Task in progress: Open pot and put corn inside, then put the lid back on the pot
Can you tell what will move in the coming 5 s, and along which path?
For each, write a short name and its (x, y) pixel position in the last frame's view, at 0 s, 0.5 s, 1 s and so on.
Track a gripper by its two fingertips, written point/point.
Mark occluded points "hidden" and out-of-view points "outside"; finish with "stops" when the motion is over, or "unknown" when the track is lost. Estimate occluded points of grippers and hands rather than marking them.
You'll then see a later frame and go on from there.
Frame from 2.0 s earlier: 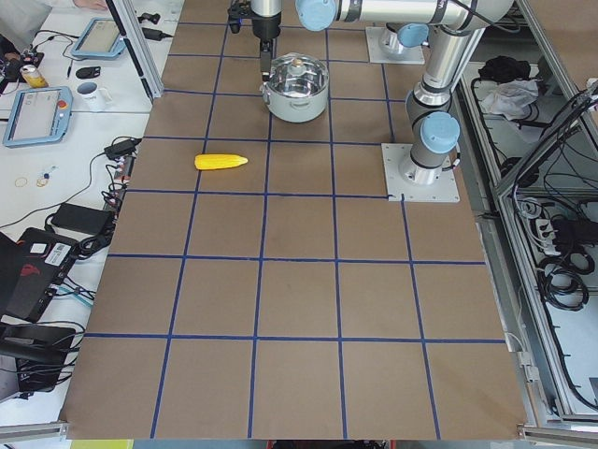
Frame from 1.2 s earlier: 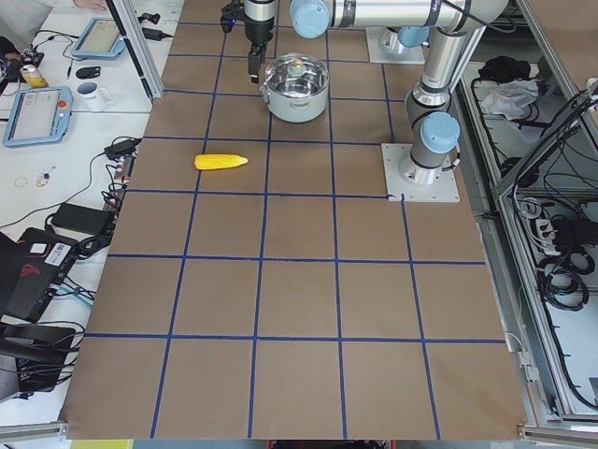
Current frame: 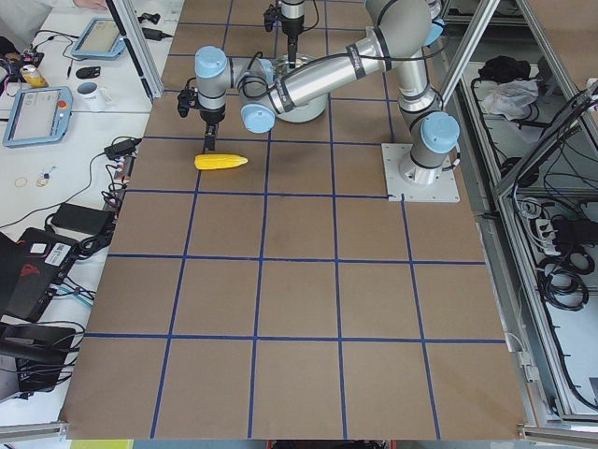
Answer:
yellow corn cob: (221, 162) (221, 162) (221, 162) (221, 153) (221, 137) (221, 122) (240, 102) (262, 82) (281, 67) (287, 75) (293, 84)
glass pot lid: (296, 74) (296, 74) (295, 73) (291, 58) (284, 31) (277, 4) hidden hidden hidden hidden hidden
robot's left gripper: (212, 150)/(215, 130) (213, 162)/(215, 142) (217, 171)/(219, 151) (219, 172)/(220, 160) (214, 162)/(215, 152) (221, 126)/(220, 118) (238, 83)/(237, 76) (262, 67)/(261, 60) (281, 76)/(280, 70) (294, 82)/(294, 76) (296, 85)/(294, 77)
robot's right gripper: (290, 67)/(291, 53) (294, 72)/(295, 59) (293, 71)/(294, 63) (284, 58)/(285, 51) (271, 19)/(271, 12) outside outside stops

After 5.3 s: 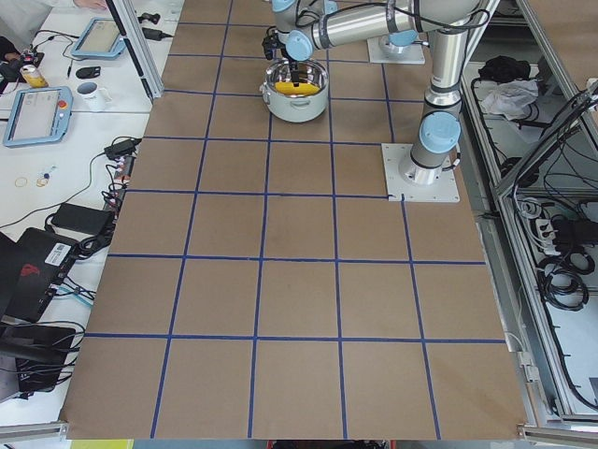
glass pot lid: hidden hidden hidden (282, 22) (286, 37) (291, 62) (293, 67) (295, 71) stops
robot's left gripper: (296, 87)/(294, 75) (294, 85)/(292, 69) (265, 82)/(266, 65) (252, 72)/(255, 54) (254, 73)/(256, 54) (256, 77)/(257, 58) (258, 79)/(259, 60) stops
robot's right gripper: outside outside outside outside (280, 34)/(280, 27) (288, 59)/(289, 52) (292, 64)/(293, 57) (292, 67)/(293, 59) (293, 69)/(295, 62) stops

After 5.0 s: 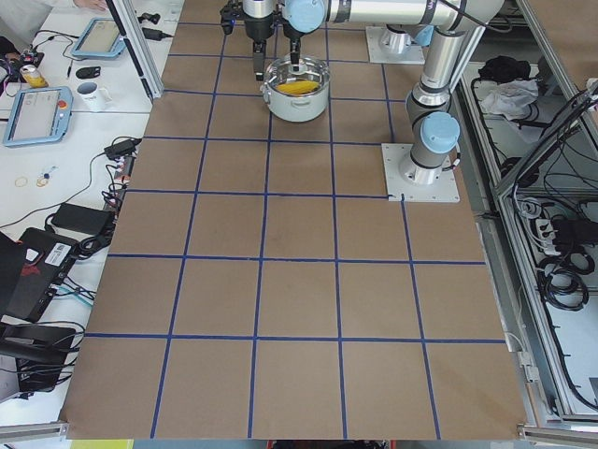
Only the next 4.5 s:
robot's right gripper: (295, 71)/(296, 64) (293, 70)/(294, 63) (289, 68)/(291, 55) (280, 31)/(280, 18) outside outside stops

